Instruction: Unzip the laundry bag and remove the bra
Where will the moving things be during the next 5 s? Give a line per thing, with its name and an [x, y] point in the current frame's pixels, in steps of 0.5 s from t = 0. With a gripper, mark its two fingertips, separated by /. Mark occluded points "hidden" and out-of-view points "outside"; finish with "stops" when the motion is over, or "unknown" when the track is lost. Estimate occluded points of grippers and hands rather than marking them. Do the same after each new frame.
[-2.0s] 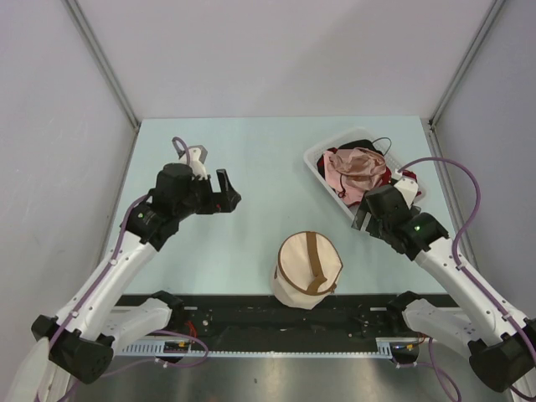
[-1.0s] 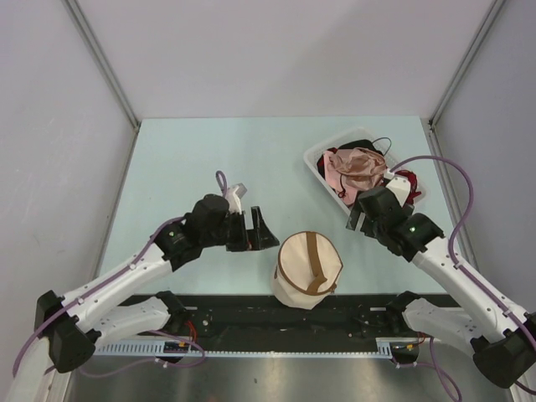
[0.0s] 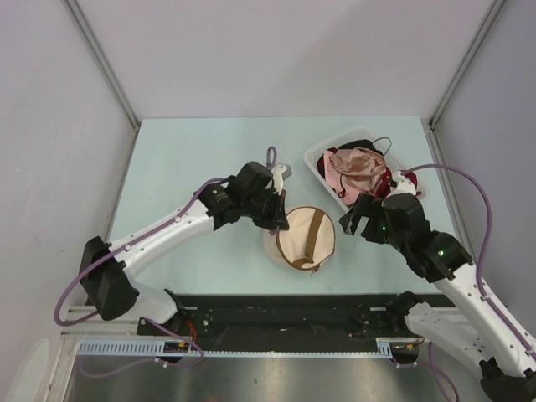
cream laundry bag with brown trim: [300, 238] [297, 237] [298, 237] [299, 236] [301, 231] [291, 214] [298, 210] [302, 212] stops
robot's left gripper: [287, 227]/[287, 227] [285, 225]/[285, 225] [290, 224]/[290, 224] [292, 221]/[292, 221] [278, 198]/[300, 205] [240, 191]/[265, 197] [280, 247]/[293, 255] [284, 237]/[300, 246] [292, 241]/[306, 250] [294, 236]/[304, 241] [296, 233]/[303, 235]
robot's right gripper: [342, 220]/[370, 226] [323, 245]/[345, 253] [322, 241]/[335, 250] [317, 245]/[322, 250] [318, 240]/[318, 240] [305, 220]/[305, 220] [310, 221]/[310, 221] stops

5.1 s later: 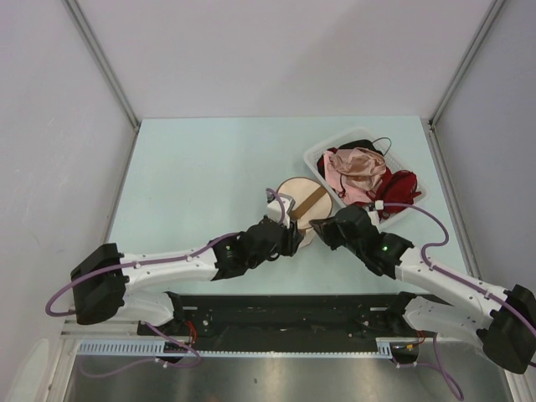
cream laundry bag with brown trim: [302, 211] [303, 211] [297, 213] [274, 213] [266, 216] [268, 216] [271, 217] [266, 218] [258, 219] [260, 220] [263, 227]
robot's left gripper: [295, 232]/[303, 235] [298, 234]/[298, 234] [275, 224]/[275, 224] [244, 207]/[244, 207] [236, 213]/[236, 213] [237, 215]/[237, 215] [243, 215]/[243, 215] [238, 214]/[238, 214] [238, 210]/[238, 210] stops
robot's right gripper: [312, 223]/[312, 223] [313, 223]/[313, 223] [311, 224]/[311, 224] [296, 211]/[296, 211] [288, 204]/[307, 199] [251, 250]/[268, 230] [254, 238]/[256, 235] [263, 235]/[263, 235] [266, 248]/[283, 225] [251, 235]/[255, 230] [266, 223]/[266, 223]

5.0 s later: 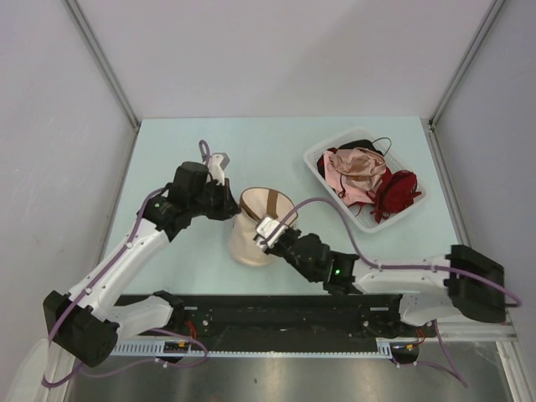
cream laundry bag with brown trim: [262, 226] [271, 238] [265, 230] [263, 228] [269, 236] [284, 249] [289, 254] [294, 248] [280, 229] [275, 201] [276, 240]
pink bra: hidden hidden hidden hidden hidden hidden [285, 254] [289, 250] [277, 232] [273, 208] [276, 247]
robot's left gripper: [239, 209]/[239, 209] [245, 214]/[245, 214] [239, 214]/[239, 214] [237, 216]/[237, 216] [240, 217]/[240, 217] [253, 217]/[253, 217] [266, 219]/[266, 219] [268, 210]/[268, 210] [240, 205]/[243, 206] [212, 174]/[235, 186] [234, 180]/[250, 206]
robot's right gripper: [264, 223]/[264, 223] [278, 243]/[279, 242] [246, 250]/[266, 223] [239, 228]/[240, 227] [261, 233]/[261, 233] [279, 250]/[279, 250] [287, 246]/[287, 246] [291, 233]/[291, 233] [288, 194]/[288, 194] [277, 191]/[277, 191] [277, 208]/[277, 208]

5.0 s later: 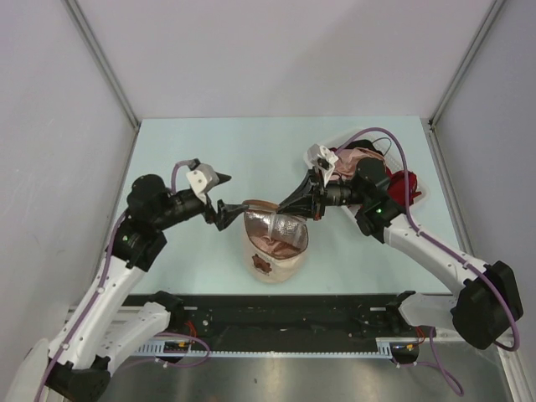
pink bra: [276, 247] [276, 245] [277, 249] [279, 249] [274, 246] [273, 248] [272, 249] hidden [286, 240] [287, 220] [290, 190]
robot's left gripper: [232, 178]/[248, 204] [256, 189]/[267, 217] [264, 200]/[264, 200] [246, 196]/[246, 196] [244, 200]/[244, 200] [245, 203]/[245, 203] [245, 208]/[245, 208] [243, 204]/[243, 204] [244, 205]/[244, 205] stops
robot's right gripper: [277, 208]/[277, 208] [277, 212]/[277, 212] [290, 194]/[300, 176] [277, 210]/[284, 205] [269, 230]/[281, 225] [266, 239]/[289, 232] [267, 241]/[269, 240] [268, 242]/[268, 242] [259, 220]/[259, 220] [272, 178]/[272, 178] [299, 119]/[299, 119]

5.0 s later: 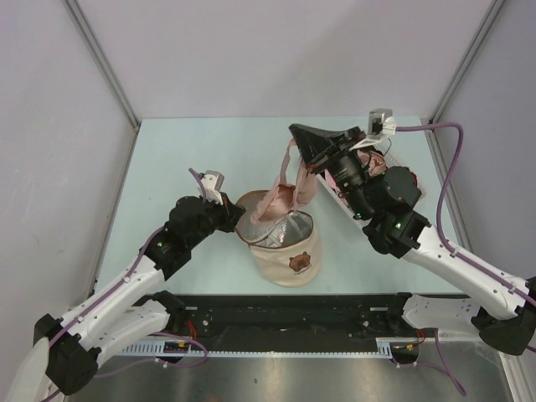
cream laundry bag with brown trim: [281, 240] [279, 242] [279, 243] [278, 243] [277, 243] [276, 243] [275, 240] [267, 222] [276, 220] [281, 227] [282, 225]
pink bra: [285, 193] [342, 167] [356, 178] [355, 189] [360, 189] [362, 189] [362, 188] [360, 181] [359, 184] stops
robot's left gripper: [244, 208]/[244, 208] [240, 211]/[240, 211] [239, 211]/[239, 211] [239, 212]/[239, 212] [239, 212]/[239, 212] [238, 212]/[238, 212] [238, 212]/[238, 212] [234, 194]/[234, 194] [239, 189]/[239, 189] [251, 200]/[251, 200] [254, 196]/[254, 196]
robot's right gripper: [295, 123]/[295, 123] [367, 81]/[368, 81] [369, 143]/[369, 143] [369, 176]/[369, 176] [376, 143]/[376, 143] [362, 149]/[379, 155] [361, 162]/[390, 170] [354, 211]/[383, 215] [372, 205]/[372, 205] [369, 202]/[372, 203] [359, 187]/[387, 195]

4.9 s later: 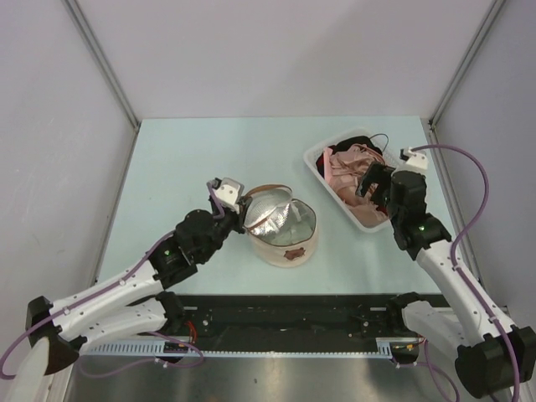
cream laundry bag with brown trim: [281, 226] [283, 222] [277, 207] [272, 201] [279, 216] [284, 226] [284, 230] [280, 229] [277, 231] [276, 229] [282, 227]
pale green garment: [291, 234] [290, 231] [285, 216] [278, 208] [288, 222] [291, 234] [290, 240] [287, 237] hidden hidden [287, 238]
robot's left gripper: [251, 198]/[251, 198] [255, 193]/[255, 193] [250, 184]/[250, 184] [247, 201]/[247, 201] [251, 204]/[251, 204] [253, 204]/[253, 204] [254, 205]/[254, 205] [255, 206]/[255, 206] [254, 214]/[254, 214] [244, 212]/[244, 212] [242, 209]/[242, 209]
robot's right gripper: [362, 179]/[390, 187] [317, 210]/[342, 214] [305, 223]/[305, 223] [299, 208]/[299, 208] [297, 211]/[310, 210] [300, 210]/[317, 209] [281, 216]/[294, 213] [295, 234]/[307, 232] [283, 234]/[300, 231] [289, 235]/[289, 235] [285, 226]/[285, 226]

